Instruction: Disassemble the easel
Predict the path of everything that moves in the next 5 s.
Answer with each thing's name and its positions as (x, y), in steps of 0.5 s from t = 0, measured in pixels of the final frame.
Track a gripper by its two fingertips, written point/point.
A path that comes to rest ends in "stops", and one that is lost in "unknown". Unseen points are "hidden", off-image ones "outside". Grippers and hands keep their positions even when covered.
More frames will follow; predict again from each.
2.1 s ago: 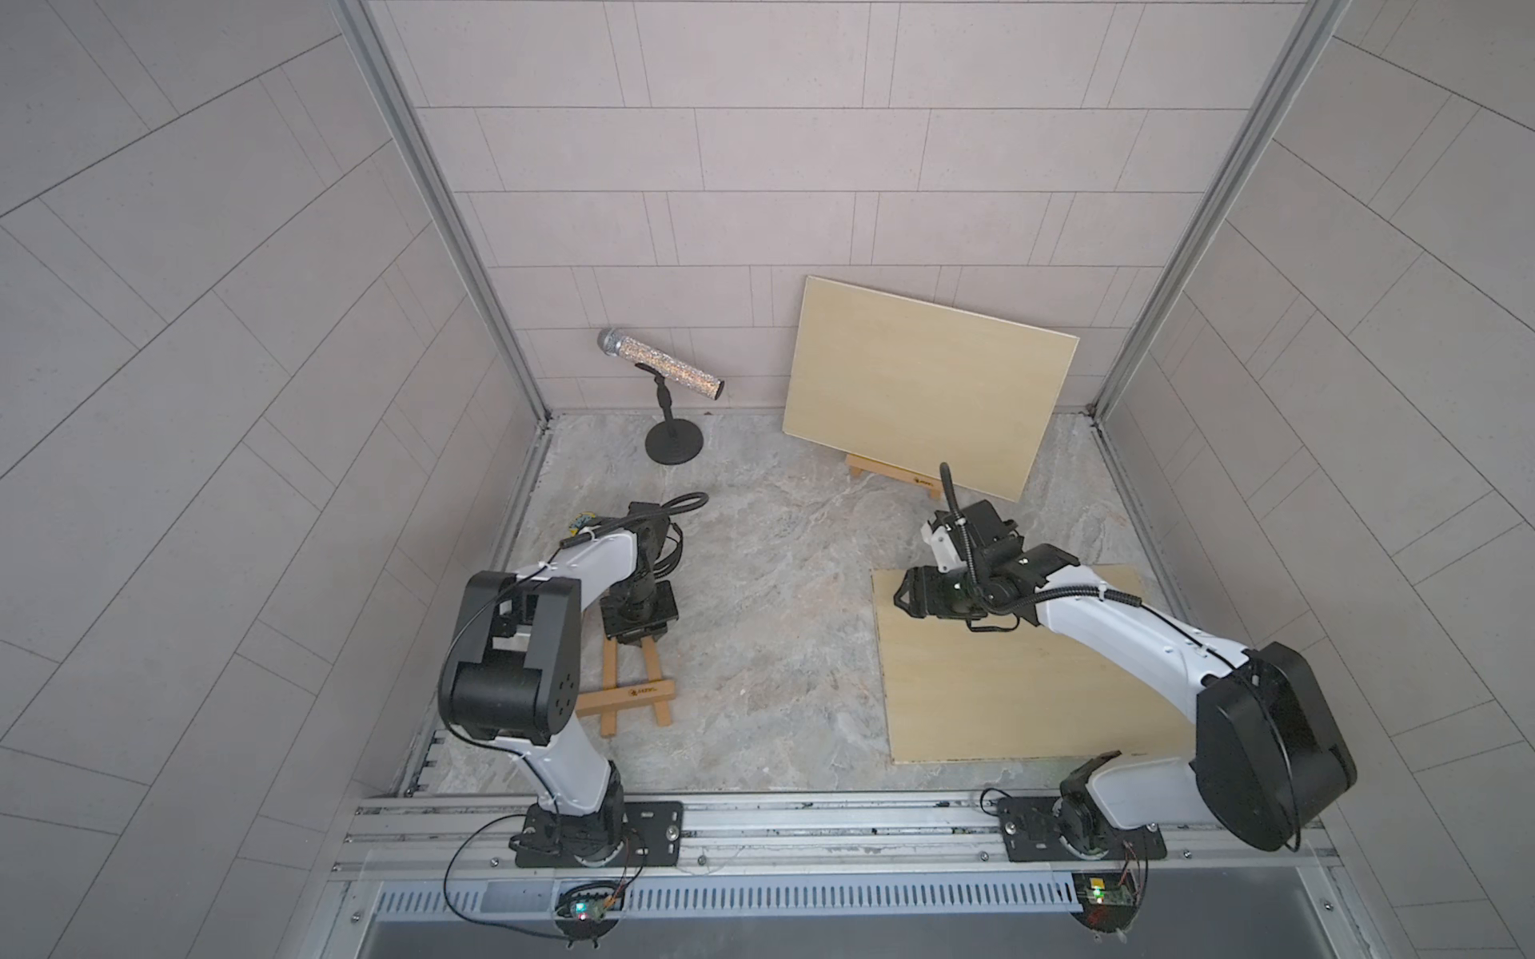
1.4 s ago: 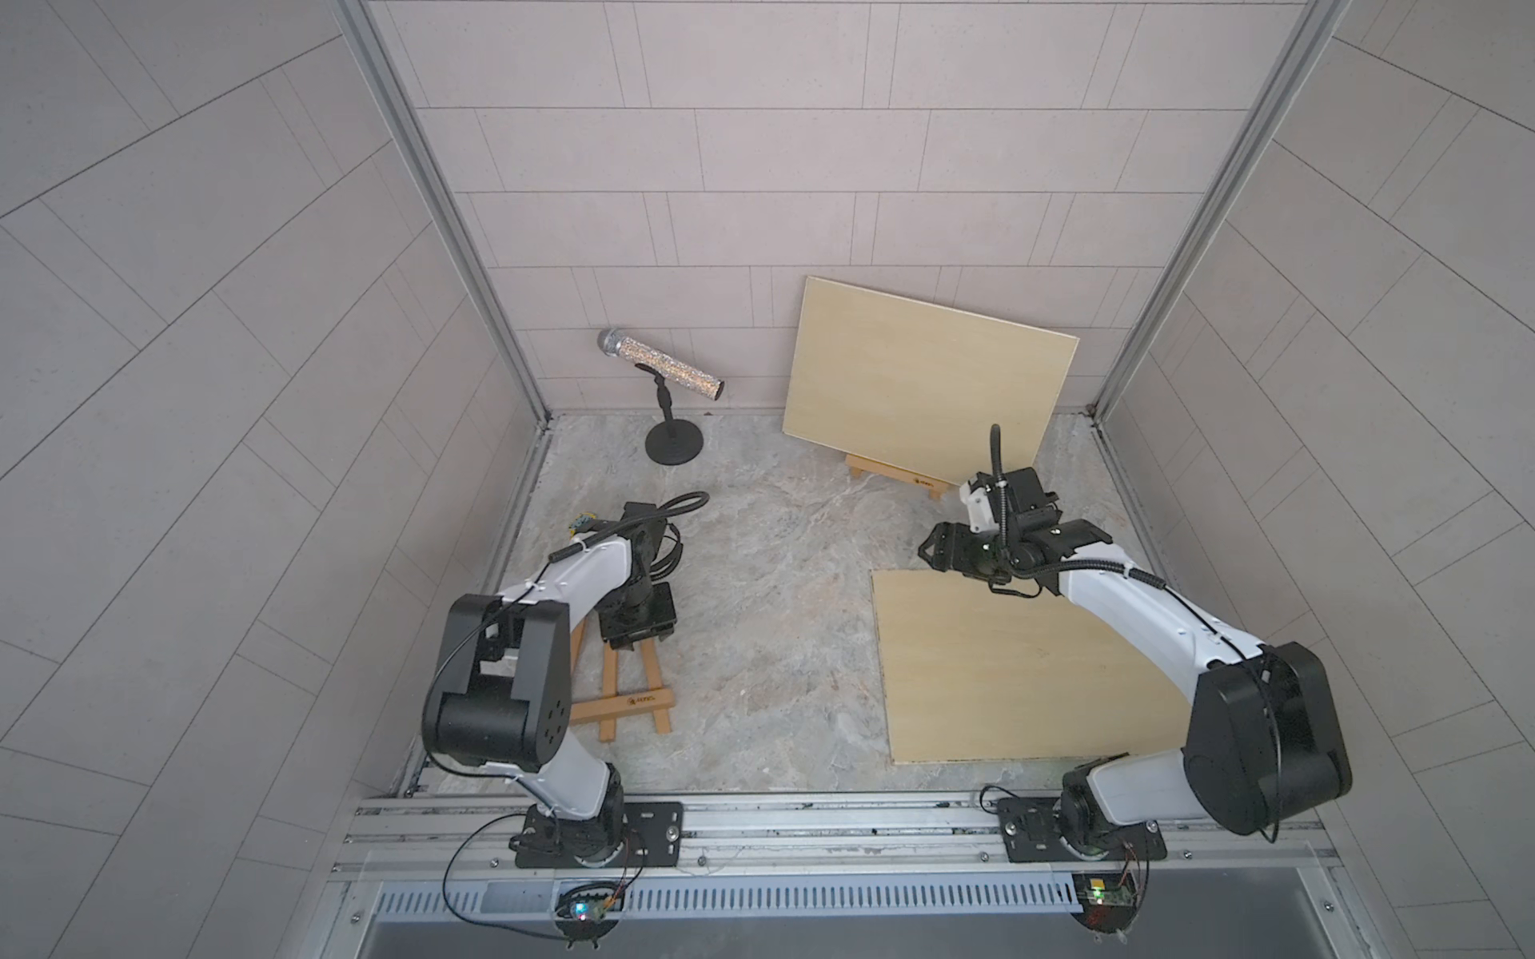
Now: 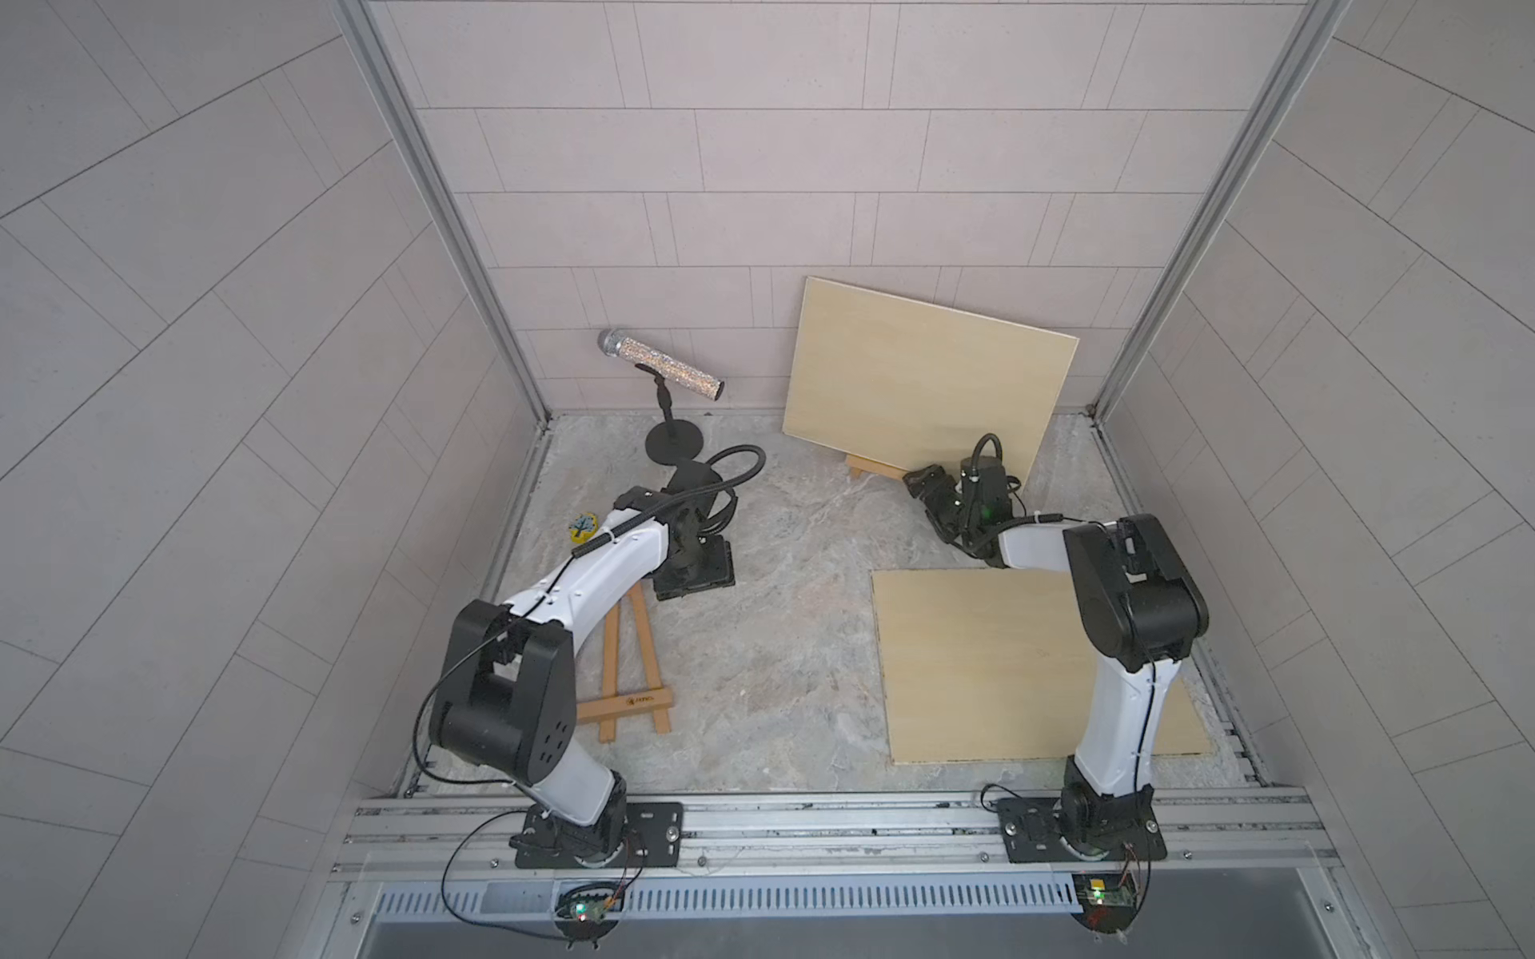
light plywood board: (923, 386) (923, 386) (923, 383) (923, 381) (923, 381) (918, 386) (913, 399) (885, 417) (833, 445) (790, 471) (779, 477)
small wooden easel: (907, 417) (907, 417) (908, 416) (909, 415) (909, 415) (906, 420) (901, 433) (876, 452) (835, 479) (803, 501) (796, 506)
left gripper: (669, 597)/(724, 585) (672, 595)/(727, 583) (673, 595)/(728, 583) (674, 595)/(729, 583) (674, 595)/(729, 583) (674, 595)/(729, 583) (672, 598)/(727, 586) (652, 601)/(709, 587) (633, 607)/(690, 591) (625, 618)/(677, 601) (632, 599)/(669, 580)
right gripper: (907, 484)/(916, 470) (909, 482)/(914, 468) (913, 481)/(918, 465) (916, 479)/(921, 463) (918, 479)/(923, 463) (920, 485)/(923, 468) (919, 497)/(922, 482) (906, 517)/(905, 501) (875, 538)/(871, 522) (847, 557)/(840, 542) (848, 553)/(847, 540)

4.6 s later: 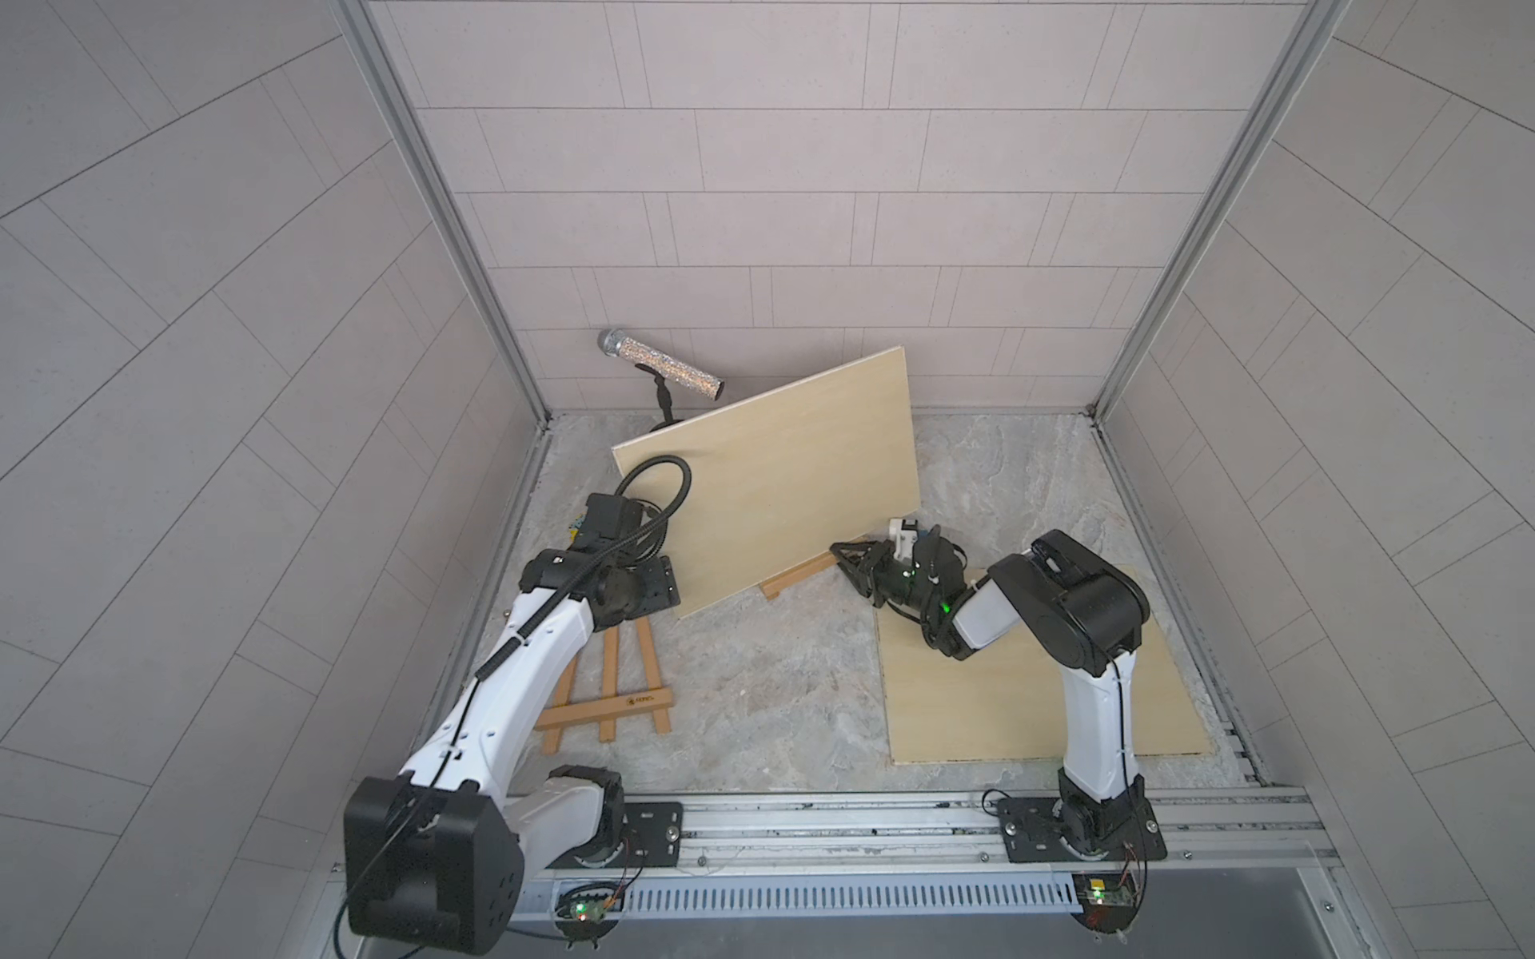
left gripper: (624, 621)/(674, 604) (636, 592)/(667, 571) (648, 562)/(661, 539) (657, 531)/(667, 512) (665, 503)/(675, 490) (670, 495)/(680, 483) (676, 500)/(684, 490) stops
right gripper: (839, 561)/(832, 547) (851, 550)/(853, 538) (863, 539)/(874, 529) (869, 531)/(880, 523) (873, 525)/(883, 517) (873, 520)/(883, 513) (874, 507)/(884, 500) (875, 494)/(885, 487) (875, 473)/(883, 466) (874, 466)/(881, 460) (874, 460)/(881, 454)

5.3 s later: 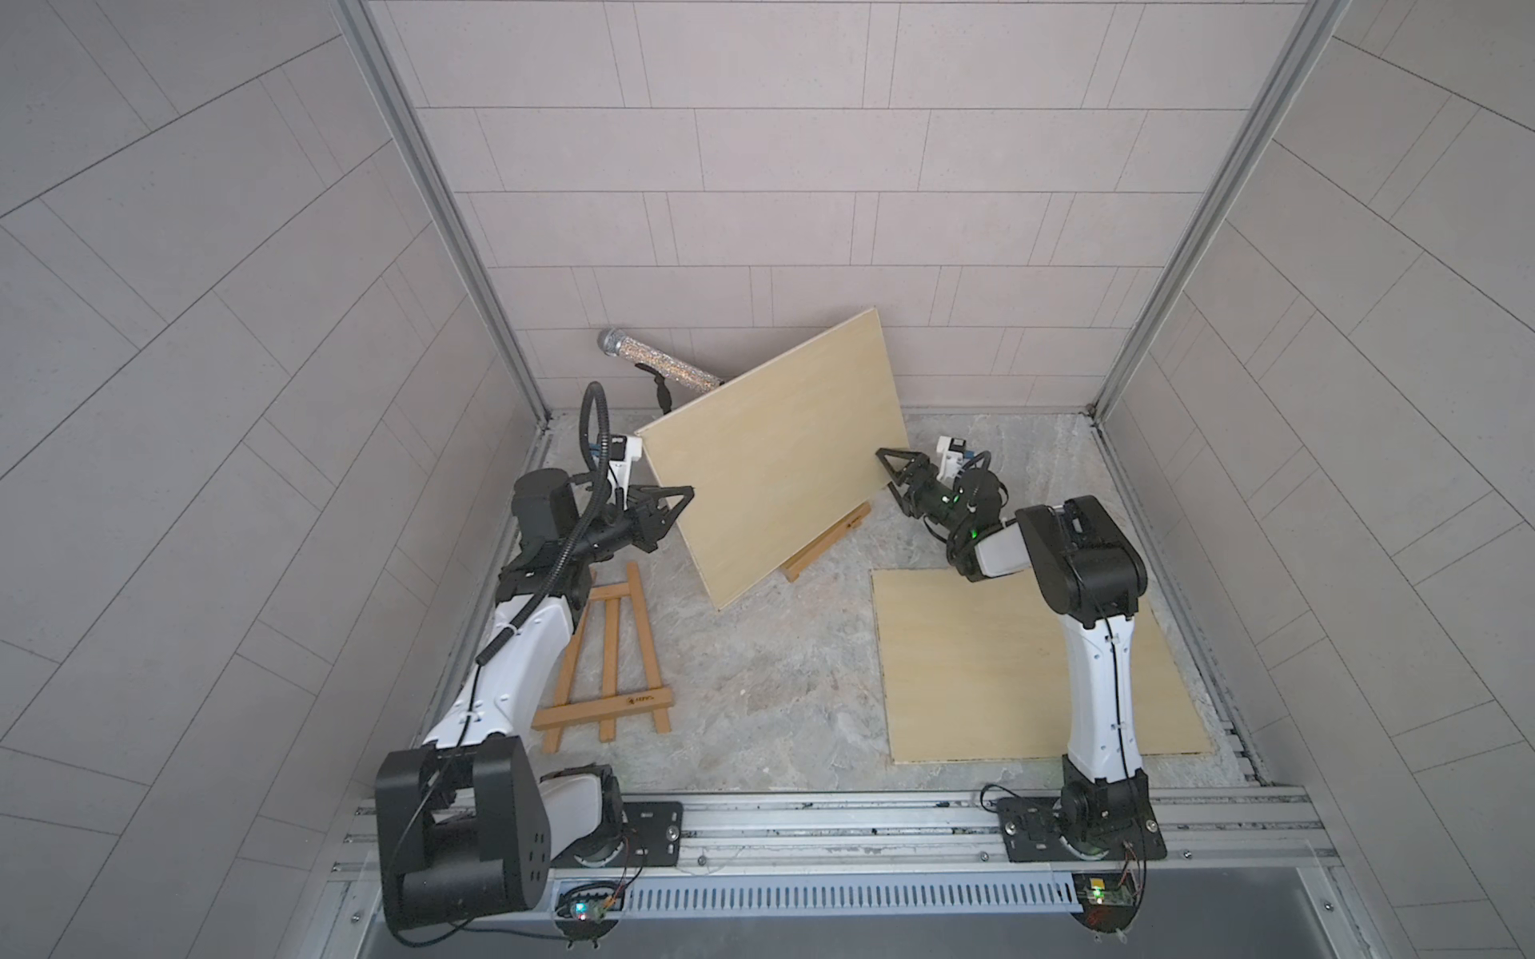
light plywood board: (789, 453) (801, 446) (856, 496) (872, 541) (875, 563) (880, 554) (888, 552) (895, 554) (907, 575) (941, 630) (973, 653)
left gripper: (688, 499)/(696, 489) (696, 496)/(705, 487) (741, 544)/(751, 535) (762, 582)/(772, 570) (767, 599)/(777, 587) (775, 585)/(782, 575) (782, 575)/(790, 565) (787, 571)/(794, 561) (788, 578)/(795, 568) (815, 609)/(822, 600) (846, 629)/(854, 621)
right gripper: (875, 456)/(883, 448) (897, 451)/(904, 444) (959, 503)/(967, 496) (969, 551)/(977, 544) (964, 585)/(971, 578) (976, 578)/(986, 566) (994, 498)/(1003, 489) (981, 458)/(991, 448) (998, 483)/(1007, 473) (1013, 509)/(1028, 491) (996, 509)/(1021, 481)

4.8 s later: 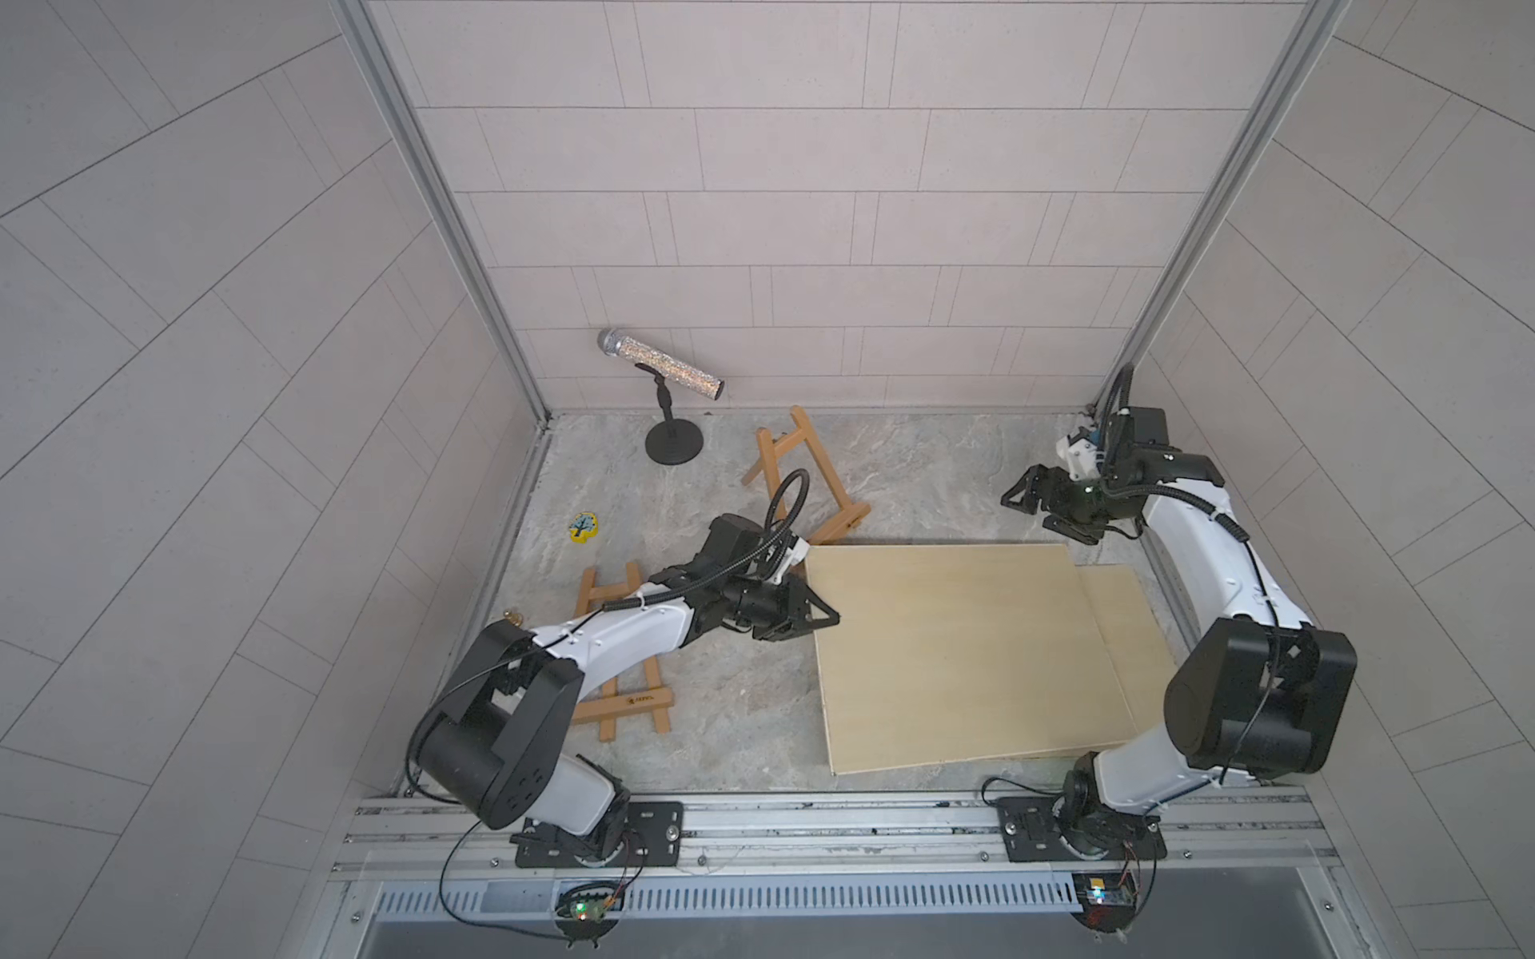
light plywood board: (959, 650) (993, 659) (1011, 653) (1024, 656) stops
left gripper: (835, 623)/(842, 616) (864, 637)/(873, 627) (882, 629)/(891, 619) (895, 632)/(902, 623) (897, 633)/(906, 623) (887, 643)/(895, 631) (871, 642)/(876, 627) (837, 636)/(843, 618) (792, 630)/(800, 610) (761, 624)/(770, 602) (750, 615)/(760, 593)
right gripper: (1003, 503)/(1026, 477) (987, 517)/(1013, 486) (983, 525)/(1008, 493) (981, 527)/(1005, 494) (981, 527)/(1005, 494) (979, 531)/(1003, 498) (958, 531)/(980, 500) (911, 517)/(931, 493) (851, 496)/(867, 479) (810, 483)/(824, 471) (807, 487)/(821, 475)

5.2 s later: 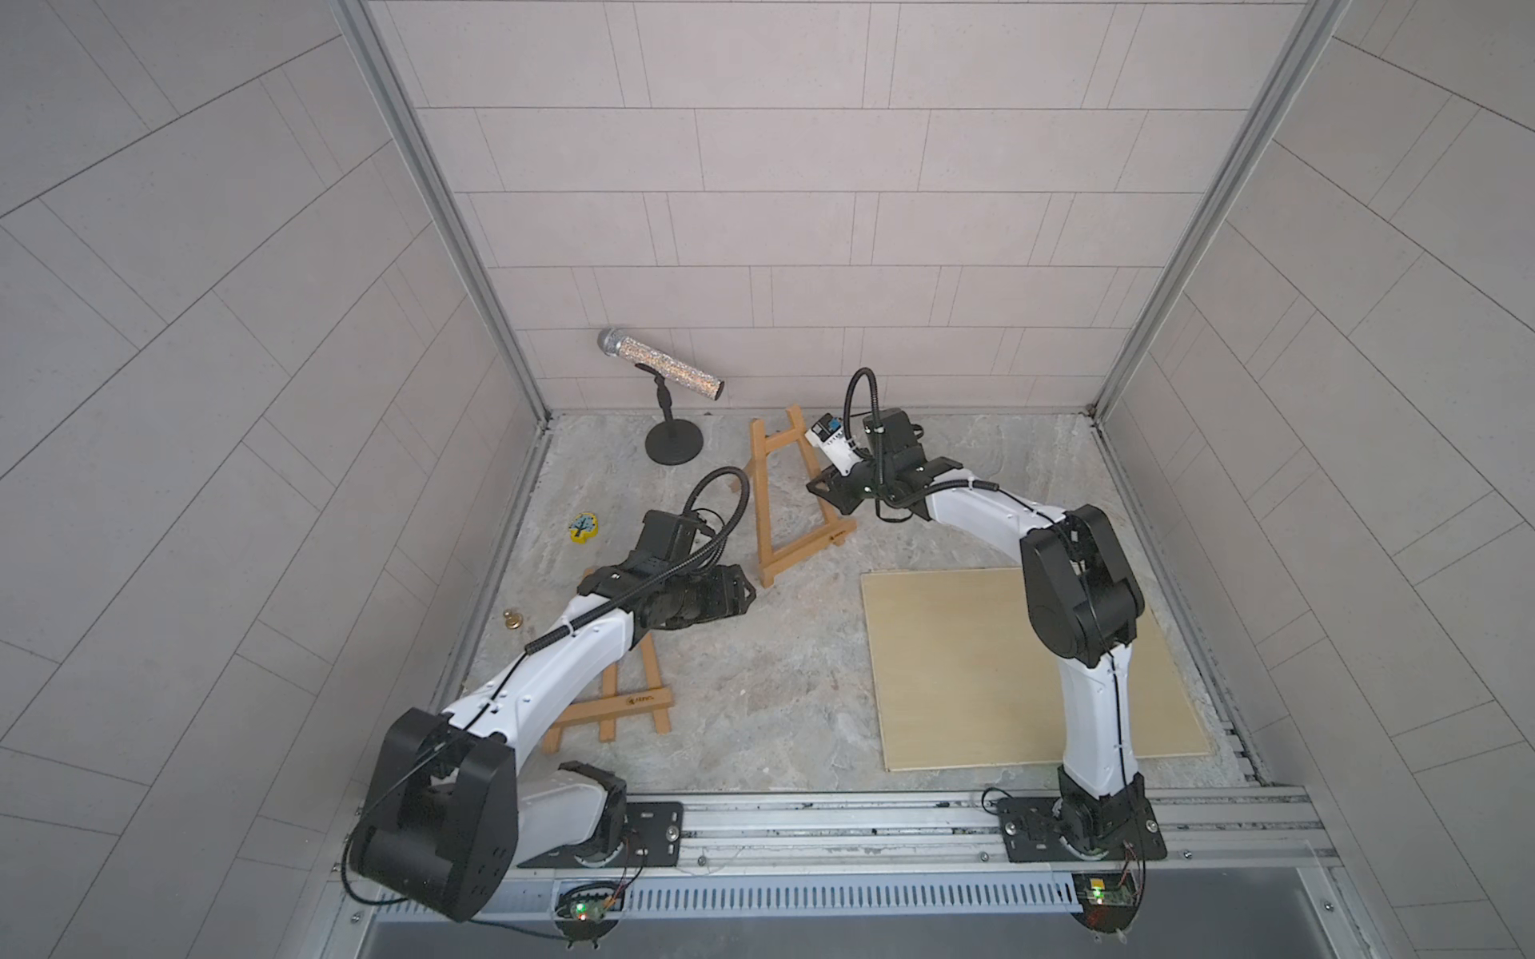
small wooden easel: (794, 496) (799, 515) (801, 530) (801, 538) (804, 561) (807, 601) (800, 597) (791, 615) (792, 644) stops
left gripper: (746, 611)/(756, 590) (713, 559)/(705, 533) (727, 540)/(714, 513) (763, 550)/(761, 525) (777, 572)/(782, 544) (761, 621)/(776, 582) (730, 612)/(748, 578) (710, 606)/(728, 581) (704, 602)/(720, 580) (683, 595)/(701, 576) (633, 585)/(662, 578)
right gripper: (806, 489)/(820, 477) (813, 502)/(829, 488) (815, 514)/(832, 500) (814, 524)/(830, 509) (816, 547)/(833, 533) (819, 586)/(836, 573) (813, 583)/(830, 571) (804, 596)/(821, 583) (800, 618)/(811, 599) (837, 607)/(837, 577) (933, 566)/(928, 535)

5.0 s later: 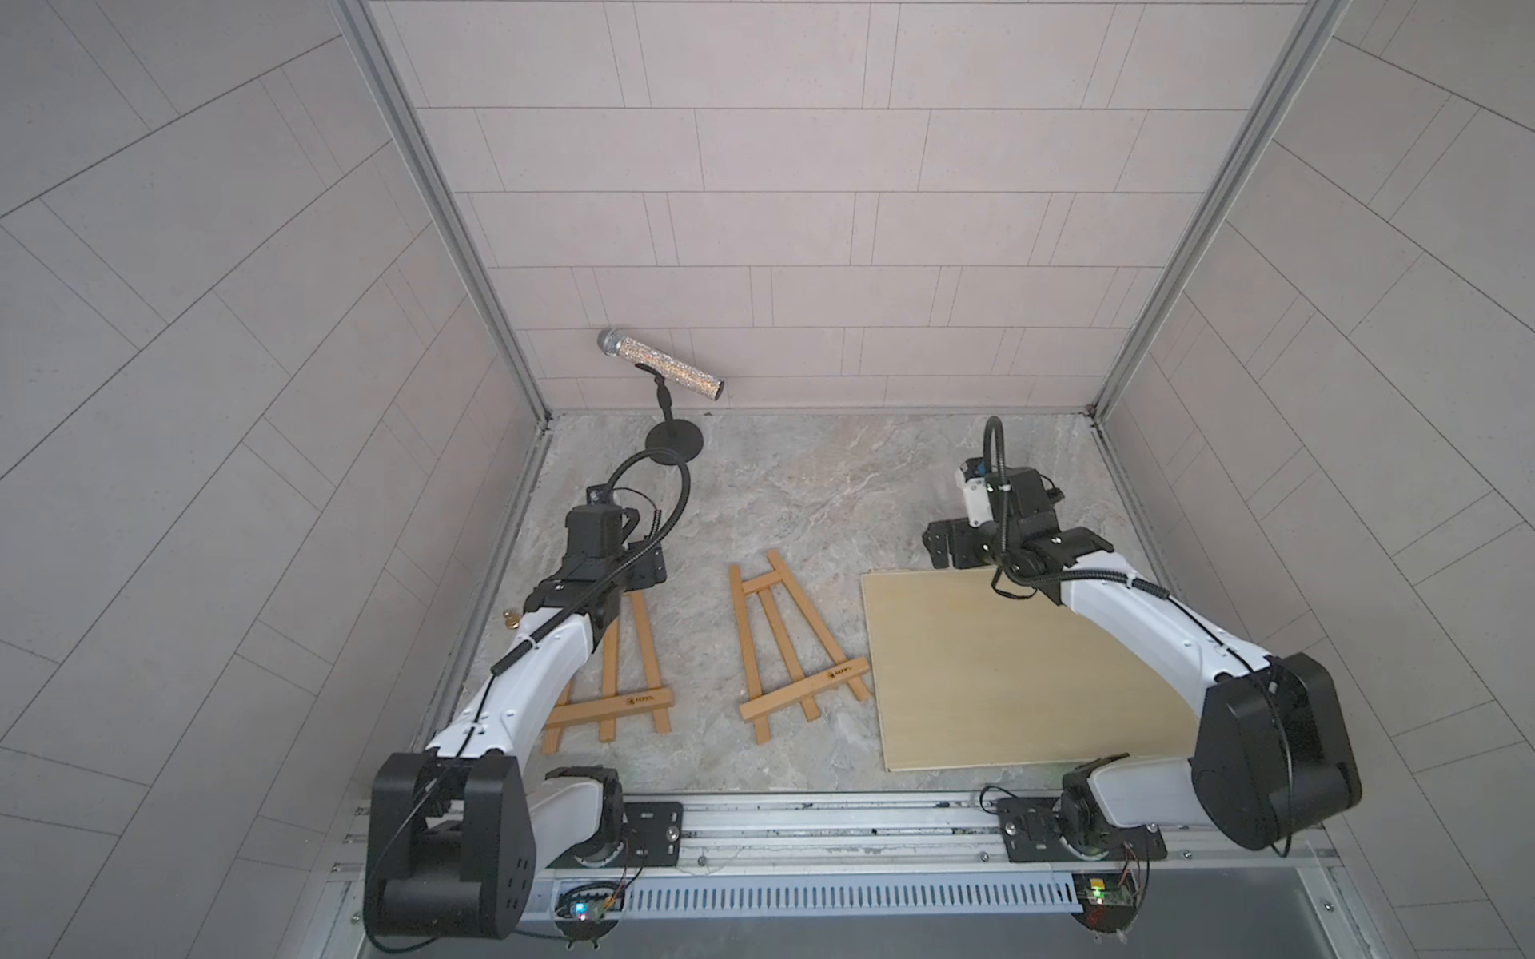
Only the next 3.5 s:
left gripper: (633, 585)/(662, 578) (633, 556)/(664, 544) stops
right gripper: (933, 566)/(928, 535) (973, 588)/(973, 557) (977, 584)/(978, 550) stops

